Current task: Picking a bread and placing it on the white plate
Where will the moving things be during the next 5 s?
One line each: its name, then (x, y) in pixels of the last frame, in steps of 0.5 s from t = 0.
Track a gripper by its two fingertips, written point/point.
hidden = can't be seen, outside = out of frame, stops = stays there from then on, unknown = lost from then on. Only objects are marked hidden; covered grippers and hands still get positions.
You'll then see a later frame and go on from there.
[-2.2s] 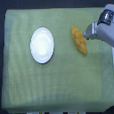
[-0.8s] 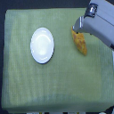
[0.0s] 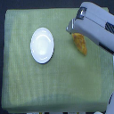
golden bread loaf: (79, 41) (79, 41) (79, 41) (79, 41) (79, 41) (78, 41) (77, 41) (76, 41) (76, 40) (74, 39) (67, 39)
robot gripper: (70, 34)/(83, 35) (70, 33)/(82, 34) (71, 36)/(83, 36) (72, 37)/(83, 37) (72, 38)/(83, 38) (72, 39)/(82, 39) (71, 39)/(81, 39) (71, 39)/(80, 38) (71, 38)/(79, 38) (70, 36)/(78, 36) (63, 36)/(71, 36)

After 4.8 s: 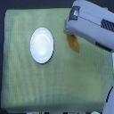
golden bread loaf: (71, 38) (60, 40) (49, 42) (40, 43) (40, 42) (41, 43) stops
robot gripper: (67, 35)/(75, 35) (56, 37)/(64, 37) (45, 39)/(53, 39) (35, 40)/(44, 39) (35, 37)/(44, 37) (35, 38)/(44, 38) (34, 37)/(45, 37) (34, 31)/(47, 32) (37, 17)/(51, 18) (47, 16)/(62, 18) (65, 17)/(79, 19)

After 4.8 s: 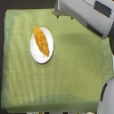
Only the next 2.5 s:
robot gripper: (58, 17)/(72, 19) (75, 18)/(90, 19) (84, 26)/(99, 27) (89, 31)/(104, 32) stops

